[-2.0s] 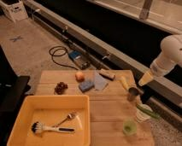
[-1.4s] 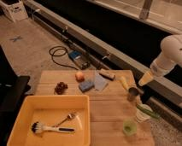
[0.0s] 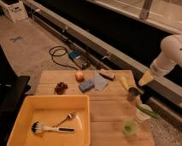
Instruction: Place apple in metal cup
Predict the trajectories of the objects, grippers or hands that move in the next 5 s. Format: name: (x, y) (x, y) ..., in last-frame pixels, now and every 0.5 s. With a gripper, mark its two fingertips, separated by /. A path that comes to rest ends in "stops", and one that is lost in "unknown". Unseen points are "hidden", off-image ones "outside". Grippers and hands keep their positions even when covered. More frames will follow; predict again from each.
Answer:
robot's right gripper: (141, 85)/(158, 77) (134, 83)/(148, 73) (113, 85)/(125, 73) (111, 85)/(122, 73) (104, 81)/(115, 70) (88, 81)/(98, 70) (78, 81)/(88, 71) (78, 81)/(88, 70) (72, 80)/(82, 71) (71, 78)/(80, 69) (72, 80)/(80, 71)

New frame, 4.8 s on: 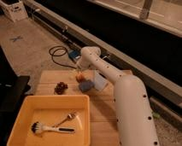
red-orange apple: (80, 77) (80, 77) (80, 76) (80, 75) (85, 74) (99, 72) (111, 71) (114, 72) (123, 75) (133, 80) (134, 86)
robot's right gripper: (71, 79)/(80, 70) (73, 80)/(82, 71) (75, 81)/(80, 76) (78, 78)/(78, 77) (80, 72)/(81, 72) (95, 68)/(96, 67) (110, 72)/(111, 71) (110, 72)/(111, 71) (116, 73)/(117, 72) (132, 80)/(133, 80) (129, 85)/(138, 86)

